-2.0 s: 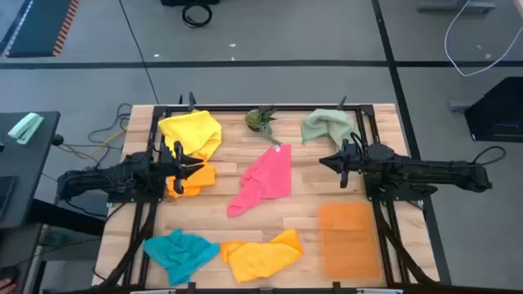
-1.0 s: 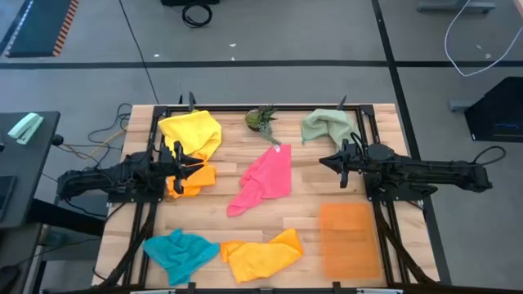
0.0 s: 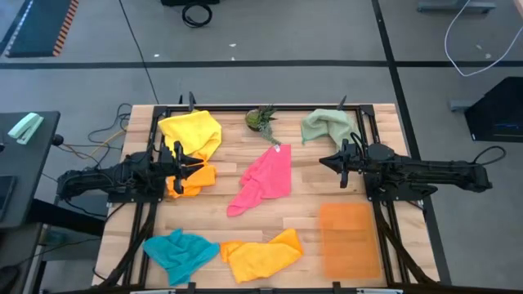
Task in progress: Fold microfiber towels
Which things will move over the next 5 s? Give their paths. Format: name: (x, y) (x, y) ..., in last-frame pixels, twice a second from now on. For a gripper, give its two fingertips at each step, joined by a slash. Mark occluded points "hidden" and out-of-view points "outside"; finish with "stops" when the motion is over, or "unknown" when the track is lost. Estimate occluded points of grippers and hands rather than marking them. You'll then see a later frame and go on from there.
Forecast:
robot's left gripper: (205, 162)/(205, 166) (205, 162)/(205, 166) (204, 161)/(204, 165) (207, 153)/(207, 154) (220, 144)/(220, 144) (223, 145)/(224, 147) (223, 146)/(224, 147) (223, 146)/(224, 147) (223, 146)/(224, 147) (224, 148)/(225, 149) (234, 163)/(235, 167)
robot's right gripper: (319, 161)/(319, 160) (319, 161)/(319, 160) (319, 161)/(319, 160) (319, 157)/(319, 157) (304, 149)/(304, 149) (283, 146)/(287, 143) (285, 146)/(292, 142) (286, 149)/(292, 146) (279, 151)/(280, 151) (286, 166)/(286, 166) (290, 173)/(290, 173)

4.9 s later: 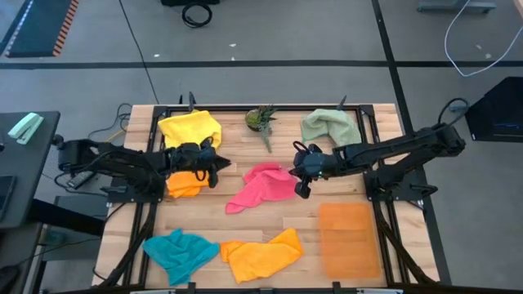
pink microfiber towel: (264, 186) (264, 185) (264, 185) (264, 185) (262, 177) (258, 157) (253, 161) (251, 189) (254, 197) (255, 200) (254, 206)
robot's left gripper: (231, 162)/(232, 165) (244, 176)/(243, 184) (248, 176)/(245, 185) (245, 176)/(244, 180) (245, 178)/(244, 178) (236, 143)/(236, 143) (221, 157)/(221, 158) (217, 167)/(217, 168) (220, 167)/(220, 167) (218, 196)/(218, 197) (214, 211)/(214, 212)
robot's right gripper: (290, 173)/(290, 173) (290, 173)/(290, 173) (292, 174)/(292, 174) (292, 174)/(292, 174) (291, 173)/(291, 173) (291, 146)/(291, 146) (287, 157)/(287, 157) (286, 169)/(286, 169) (284, 161)/(284, 160) (286, 191)/(286, 190) (292, 207)/(292, 207)

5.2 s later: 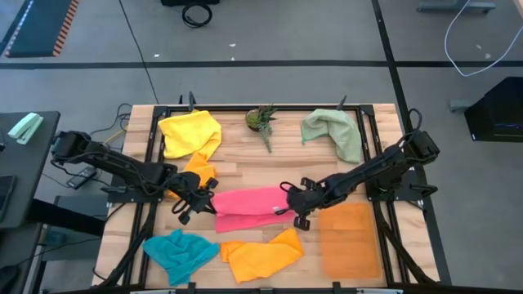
pink microfiber towel: (254, 208) (254, 208) (254, 208) (254, 204) (254, 196) (254, 189) (258, 185) (261, 190) stops
robot's left gripper: (217, 213)/(216, 214) (222, 205)/(218, 211) (228, 201)/(228, 201) (235, 195)/(235, 196) (240, 187)/(239, 188) (239, 194)/(238, 195) (245, 195)/(245, 196) (245, 210)/(245, 210) (257, 218)/(257, 219) (244, 200)/(241, 204) (245, 200)/(243, 203)
robot's right gripper: (292, 208)/(292, 208) (296, 210)/(297, 206) (283, 207)/(283, 207) (283, 181)/(284, 181) (275, 180)/(275, 180) (281, 171)/(281, 171) (280, 160)/(280, 160) (270, 197)/(271, 197) (272, 209)/(272, 209) (270, 216)/(271, 216) (271, 209)/(275, 207)

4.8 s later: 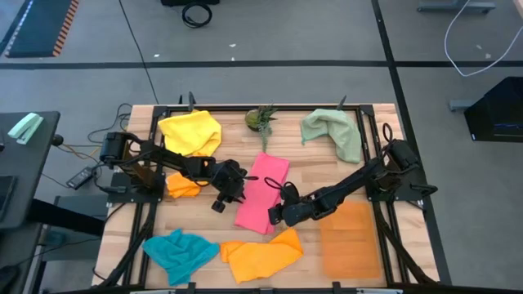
robot's right gripper: (270, 210)/(273, 209) (266, 211)/(271, 210) (269, 208)/(274, 207) (269, 208)/(273, 207) (268, 205)/(273, 204) (269, 203)/(272, 202) (270, 201)/(270, 201) (273, 201)/(274, 201) (276, 201)/(276, 201) (282, 207)/(282, 207) (284, 206)/(284, 206)

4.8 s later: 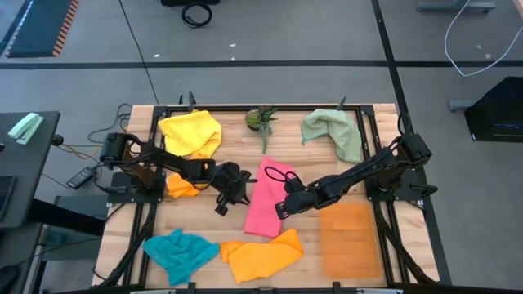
robot's right gripper: (284, 207)/(284, 207) (284, 205)/(284, 205) (284, 206)/(286, 205) (285, 187)/(288, 185) (287, 183)/(293, 181) (282, 178)/(288, 176) (285, 172)/(287, 171) (286, 168)/(287, 167) (285, 164)/(290, 162) (290, 154)/(291, 153) (288, 159)/(288, 159)

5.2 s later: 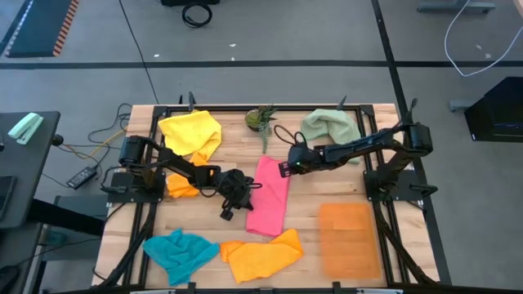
pink microfiber towel: (268, 196) (269, 193) (267, 192) (267, 192) (266, 190) stops
robot's left gripper: (252, 209)/(252, 210) (251, 209)/(251, 210) (260, 186)/(259, 188) (258, 172)/(258, 172) (256, 166)/(256, 167) (255, 163)/(255, 164) (252, 211)/(252, 211) (252, 218)/(252, 219) (260, 216)/(260, 216) (257, 223)/(257, 224) (259, 225)/(258, 227)
robot's right gripper: (288, 167)/(288, 167) (288, 161)/(288, 161) (278, 169)/(278, 169) (279, 215)/(279, 215) (281, 221)/(281, 221) (280, 204)/(280, 204) (276, 211)/(276, 211) (279, 218)/(279, 218) (281, 219)/(281, 219) (281, 220)/(281, 220) (281, 225)/(281, 223)

